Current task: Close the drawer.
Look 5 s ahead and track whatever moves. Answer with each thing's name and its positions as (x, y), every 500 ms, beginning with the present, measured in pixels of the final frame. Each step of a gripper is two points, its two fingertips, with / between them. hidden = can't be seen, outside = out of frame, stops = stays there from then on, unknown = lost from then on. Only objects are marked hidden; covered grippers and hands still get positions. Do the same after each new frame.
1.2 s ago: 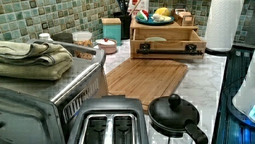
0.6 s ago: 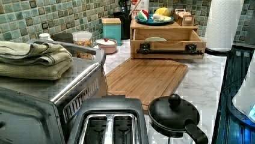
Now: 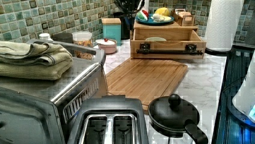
wooden drawer with black handle: (167, 45) (167, 45) (167, 45) (167, 45) (167, 45) (167, 45) (167, 45) (167, 44) (167, 44) (166, 42) (165, 39)
robot gripper: (131, 30)/(130, 28) (137, 40)/(136, 38) (143, 50)/(142, 47) (147, 58)/(147, 56) (151, 65)/(151, 63) (157, 64)/(158, 62) (164, 65)/(164, 63) (171, 63)/(171, 61) (176, 61)/(176, 59) (175, 60)/(175, 58) (173, 54)/(173, 52)

